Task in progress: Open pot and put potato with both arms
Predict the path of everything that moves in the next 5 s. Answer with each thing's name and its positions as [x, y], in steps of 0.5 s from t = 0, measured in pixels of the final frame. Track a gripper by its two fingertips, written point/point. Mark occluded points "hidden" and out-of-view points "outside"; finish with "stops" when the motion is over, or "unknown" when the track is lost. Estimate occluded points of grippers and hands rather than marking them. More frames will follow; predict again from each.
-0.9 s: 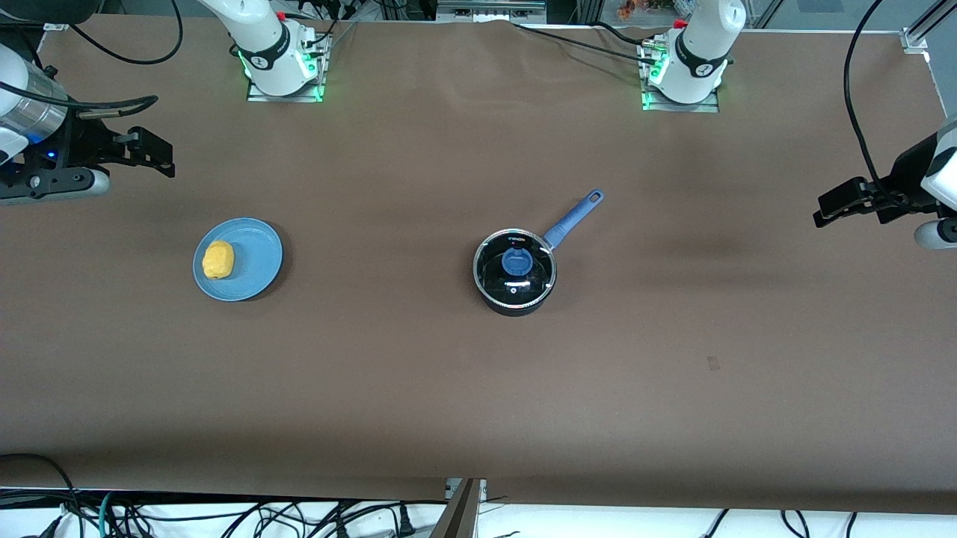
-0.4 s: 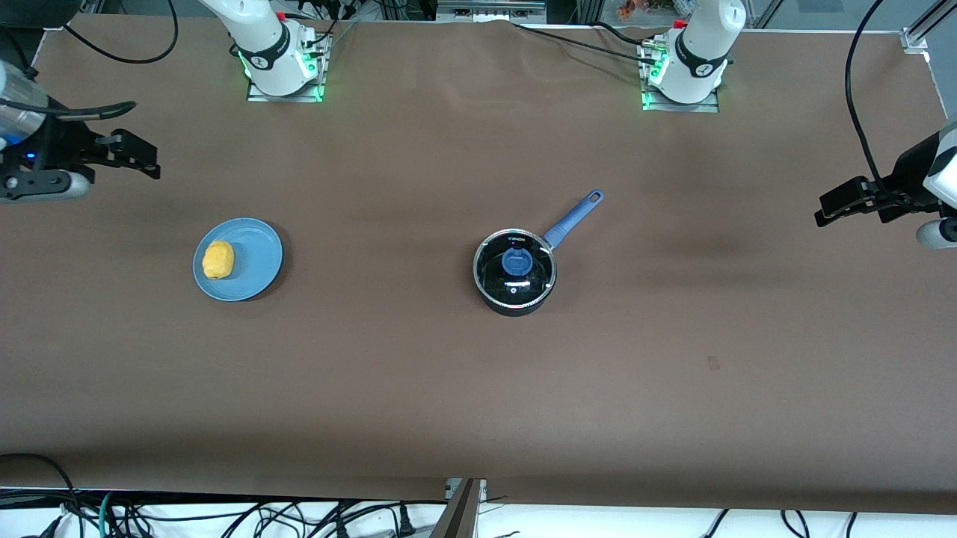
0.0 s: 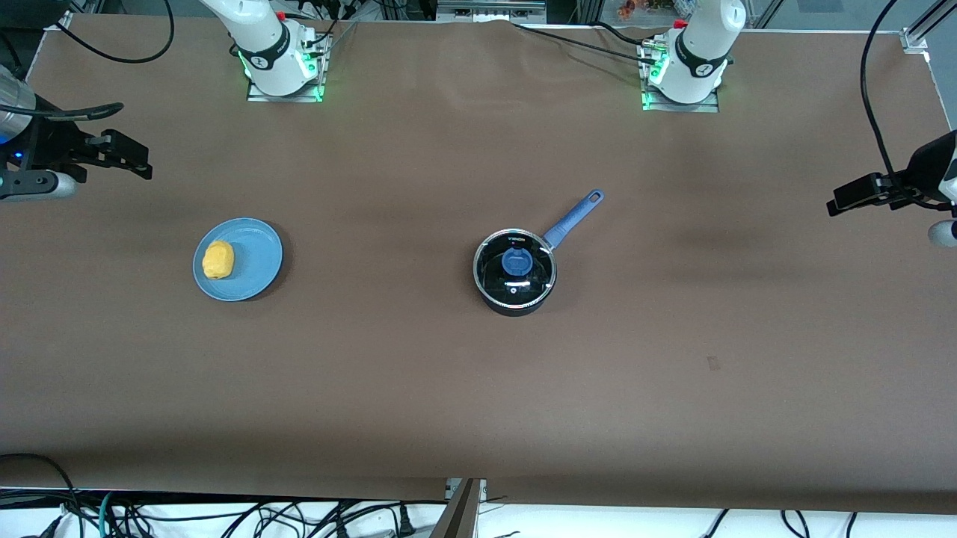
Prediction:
glass lid with blue knob: [514, 267] [514, 267] [514, 267] [514, 267] [514, 267] [514, 267] [514, 267] [514, 267] [518, 267] [540, 281] [613, 306]
robot's left gripper: [831, 210]/[887, 203] [828, 191]/[884, 187] [801, 177]/[856, 176] [726, 207]/[778, 204] [616, 234]/[661, 228] [518, 245]/[561, 233] [494, 267]/[535, 255] [499, 270]/[538, 259] [504, 269]/[530, 261] [509, 277]/[534, 269] [596, 315]/[622, 303]
robot's right gripper: [87, 177]/[147, 174] [101, 183]/[159, 180] [102, 185]/[159, 183] [140, 210]/[190, 209] [159, 235]/[203, 235] [171, 256]/[212, 257] [178, 261]/[217, 262] [186, 263]/[225, 264] [191, 260]/[230, 262] [201, 259]/[236, 260] [210, 264]/[234, 265]

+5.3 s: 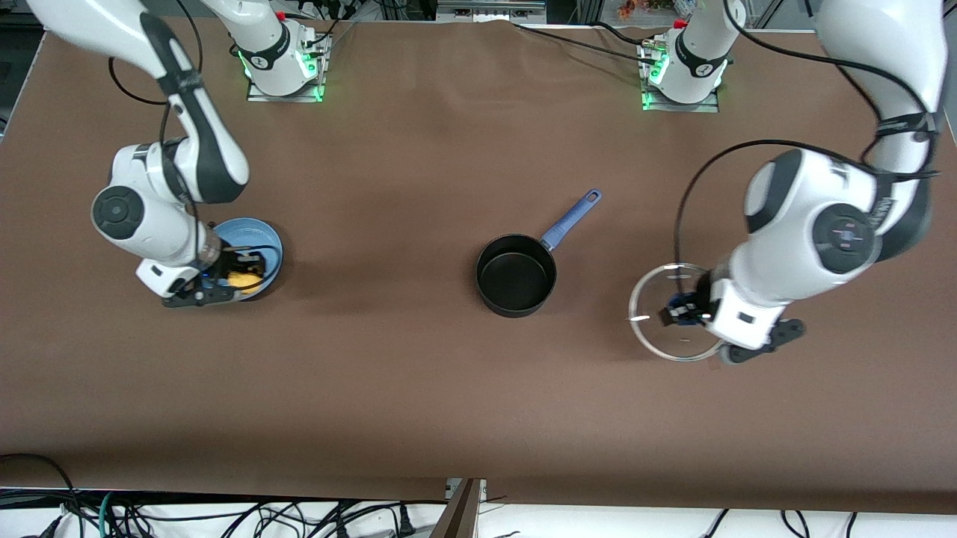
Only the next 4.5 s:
yellow potato: [245, 272] [366, 265] [487, 258] [514, 264] [525, 275] [531, 282] [525, 283] stops
glass lid with blue knob: [679, 312] [701, 295] [723, 278] [713, 281] stops
robot's left gripper: [663, 319]/[691, 308] [723, 302]/[750, 295] [716, 277]/[739, 275] [707, 280]/[742, 278] [746, 310]/[787, 306] [824, 303]/[869, 295] [838, 259]/[888, 249] [860, 197]/[919, 186] [846, 190]/[905, 180] [831, 190]/[890, 182]
robot's right gripper: [232, 277]/[258, 274] [364, 269]/[391, 269] [486, 249]/[512, 251] [504, 257]/[528, 259] [497, 260]/[530, 263] [439, 274]/[485, 276] [292, 293]/[344, 289] [140, 251]/[199, 244] [94, 196]/[155, 194] [72, 171]/[136, 170]

